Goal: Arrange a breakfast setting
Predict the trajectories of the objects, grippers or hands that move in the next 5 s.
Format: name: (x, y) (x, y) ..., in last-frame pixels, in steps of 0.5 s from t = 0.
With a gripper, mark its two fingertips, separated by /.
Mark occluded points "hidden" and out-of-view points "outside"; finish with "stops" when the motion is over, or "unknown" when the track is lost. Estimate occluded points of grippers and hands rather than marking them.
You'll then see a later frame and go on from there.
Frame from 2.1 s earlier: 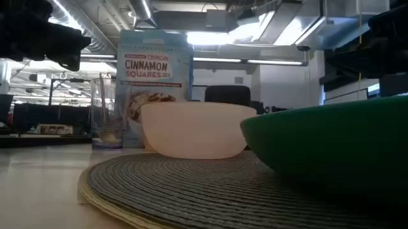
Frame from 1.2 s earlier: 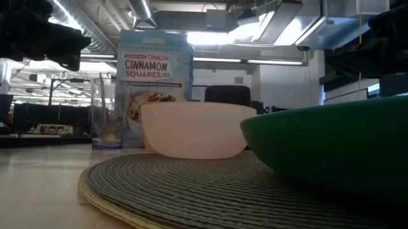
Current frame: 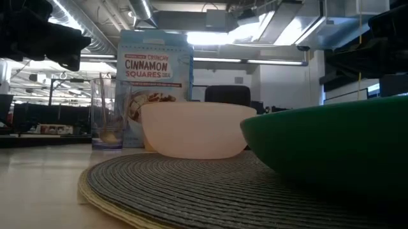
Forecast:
robot's left gripper: (88, 40)/(80, 34) (88, 40)/(80, 34) (88, 40)/(80, 34) (88, 40)/(80, 34) (88, 37)/(80, 31) outside outside outside (99, 44)/(102, 46) (98, 79)/(101, 80) (108, 98)/(109, 99)
robot's right gripper: (330, 57)/(326, 58) (330, 57)/(326, 58) (330, 57)/(326, 58) (329, 58)/(325, 59) (330, 57)/(325, 58) (325, 58)/(322, 59) (324, 19)/(322, 21) outside outside outside outside

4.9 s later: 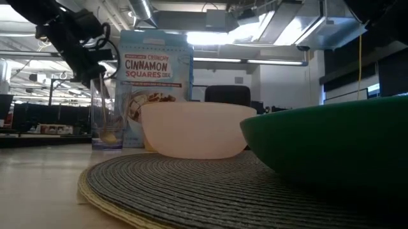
light blue cinnamon squares cereal box: (154, 89) (154, 89) (154, 89) (154, 89) (154, 89) (154, 89) (156, 89) (159, 89) (162, 89) (166, 89) (168, 89)
robot's left gripper: (107, 97)/(109, 98) (107, 98)/(110, 99) (105, 100)/(107, 102) (106, 99)/(110, 103) (105, 97)/(111, 102) (104, 98)/(113, 101) (104, 98)/(113, 100) (113, 96)/(123, 94) (121, 94)/(125, 92) (137, 107)/(138, 104) (144, 102)/(142, 98)
robot's right gripper: outside outside outside outside outside (332, 3)/(331, 3) (329, 8)/(329, 9) outside outside stops

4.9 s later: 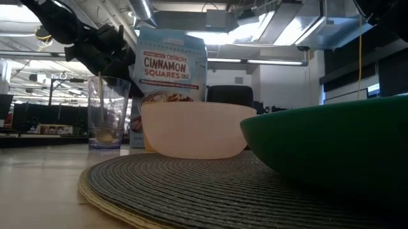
light blue cinnamon squares cereal box: (168, 89) (168, 89) (168, 87) (166, 78) (167, 70) (169, 37) (171, 8) (172, 17) (174, 16) (169, 22) (164, 27)
robot's left gripper: (144, 102)/(142, 98) (145, 100)/(143, 97) (144, 98)/(143, 96) (145, 70)/(144, 68) (145, 64)/(144, 62) (145, 26)/(143, 24) outside outside/(132, 0) outside (136, 6)/(126, 11) (134, 7)/(125, 13)

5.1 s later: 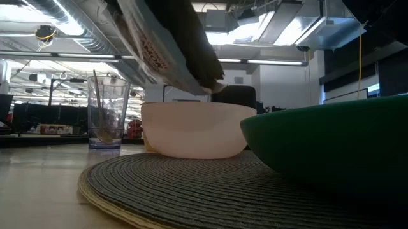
light blue cinnamon squares cereal box: (163, 29) (165, 31) (168, 34) (164, 38) (160, 41) (161, 43) (165, 49) (168, 42) (172, 34) (168, 37) (158, 40)
robot's left gripper: (135, 6)/(125, 13) (137, 5)/(128, 12) (140, 4)/(131, 11) (131, 2)/(122, 9) (131, 1)/(122, 9) (131, 3)/(123, 8) (137, 1)/(130, 7) (137, 1)/(129, 7) outside/(133, 5) (142, 0)/(134, 7) outside

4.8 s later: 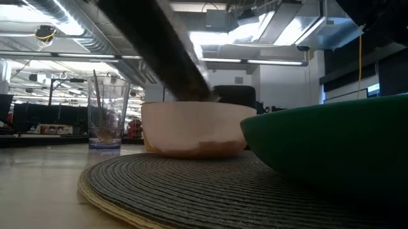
robot's left gripper: outside/(140, 1) outside/(145, 0) outside/(146, 2) outside/(144, 4) (150, 1)/(143, 6) (150, 3)/(144, 8) (152, 3)/(146, 8) outside/(146, 4) outside outside/(144, 3) (149, 3)/(145, 7)

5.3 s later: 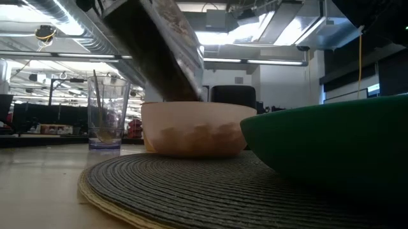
light blue cinnamon squares cereal box: (157, 48) (159, 45) (161, 45) (162, 47) (164, 49) (163, 46) (161, 44) (163, 45) (167, 37) (169, 25) (168, 23)
robot's left gripper: (151, 2)/(147, 5) outside/(146, 1) outside/(147, 1) (153, 2)/(149, 5) outside/(150, 2) (154, 0)/(150, 3) outside/(149, 3) outside outside outside outside
robot's right gripper: outside outside outside (332, 0)/(332, 1) (332, 1)/(332, 1) (331, 2)/(331, 2) (331, 3)/(331, 2) (331, 3)/(331, 2) (291, 7)/(291, 6) (192, 38)/(191, 37) (188, 25)/(188, 24)

